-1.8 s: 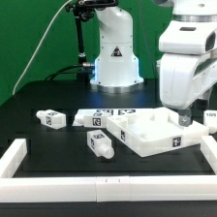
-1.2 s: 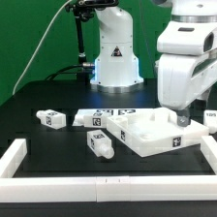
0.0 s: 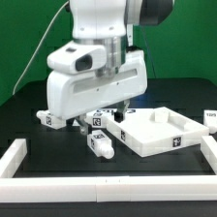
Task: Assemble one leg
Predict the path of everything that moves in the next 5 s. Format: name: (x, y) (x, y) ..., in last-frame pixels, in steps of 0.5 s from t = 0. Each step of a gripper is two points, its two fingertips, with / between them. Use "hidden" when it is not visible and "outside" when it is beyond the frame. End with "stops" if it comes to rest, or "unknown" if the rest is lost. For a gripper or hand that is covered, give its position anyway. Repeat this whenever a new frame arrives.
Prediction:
white square tabletop: (157, 131) (157, 131) (157, 131) (157, 131) (157, 131) (157, 131) (157, 131) (154, 127) (150, 121) (147, 125) (158, 134)
white table leg with tags: (100, 144) (98, 144) (90, 144) (60, 143) stops
gripper: (90, 133)/(116, 122) (85, 156)/(110, 144) (91, 153)/(104, 147) (56, 151)/(68, 147) (57, 146)/(71, 142) (90, 119)/(117, 112) (113, 139)/(137, 131) (118, 138)/(129, 134) (112, 123)/(114, 123) (101, 127)/(104, 126) (106, 132)/(109, 132)

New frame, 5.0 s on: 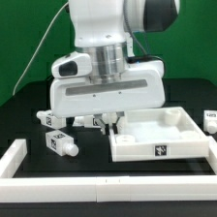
white square tabletop: (158, 134) (161, 156) (164, 157) (167, 159) (169, 159) stops
gripper: (106, 132)/(109, 132) (114, 154)/(116, 154) (116, 157)/(119, 157) (120, 162)/(123, 161) (116, 148)/(137, 145) (119, 118)/(152, 111) (118, 114)/(144, 106) (115, 109)/(132, 101) (102, 113)/(114, 106) (113, 114)/(126, 106) (120, 111)/(131, 105)

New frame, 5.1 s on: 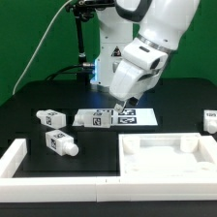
white table leg with tags: (94, 120) (94, 120) (94, 120) (94, 120) (95, 119) (104, 104) (124, 84) (145, 76) (164, 72) (166, 79) (172, 90)
gripper: (120, 111)/(131, 105) (106, 109)/(116, 101) (103, 110)/(114, 102) (101, 123)/(111, 114) (101, 124)/(107, 117) (104, 118)/(108, 113) (132, 83)/(140, 80) (128, 83)/(136, 81) (163, 65)/(177, 61) (159, 64)/(175, 63) (173, 79)/(190, 78)

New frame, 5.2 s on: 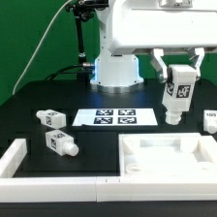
white square tabletop: (169, 159) (169, 159) (169, 159) (169, 159) (169, 159) (167, 159) (161, 159) stops
white table leg with tags: (179, 93) (180, 110) (194, 124) (200, 133) (205, 141) (209, 148) (202, 150) stops
gripper: (171, 81)/(188, 80) (167, 93)/(185, 92) (185, 112)/(203, 111) (195, 123)/(212, 121) (201, 129)/outside (202, 137)/outside (195, 140)/(213, 139) (184, 142)/outside (178, 138)/outside (180, 144)/outside (192, 141)/(212, 140)

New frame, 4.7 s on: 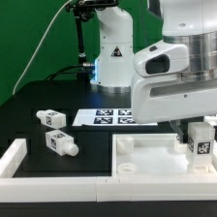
white square tabletop: (162, 160) (164, 160) (166, 160) (169, 160) stops
white table leg with tags: (200, 150) (201, 150) (204, 150) (207, 150) (208, 150) (208, 150) (208, 150) (205, 150) (205, 150) (207, 150) (208, 151)
gripper: (187, 143)/(215, 138) (192, 141)/(212, 142) (199, 140)/(213, 145) (198, 139)/(215, 146) (189, 138)/outside (190, 144)/outside (199, 142)/outside (195, 139)/(209, 143) (192, 137)/(215, 144) (197, 137)/outside (186, 142)/outside

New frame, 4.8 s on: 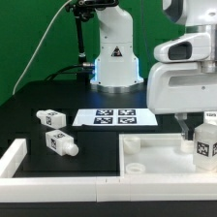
gripper: (193, 139)/outside (190, 144)/outside (197, 142)/(215, 139) (199, 141)/outside (203, 138)/(212, 143) (192, 137)/outside (187, 137)/outside (196, 138)/outside (204, 137)/outside (215, 137)/outside (212, 135)/outside

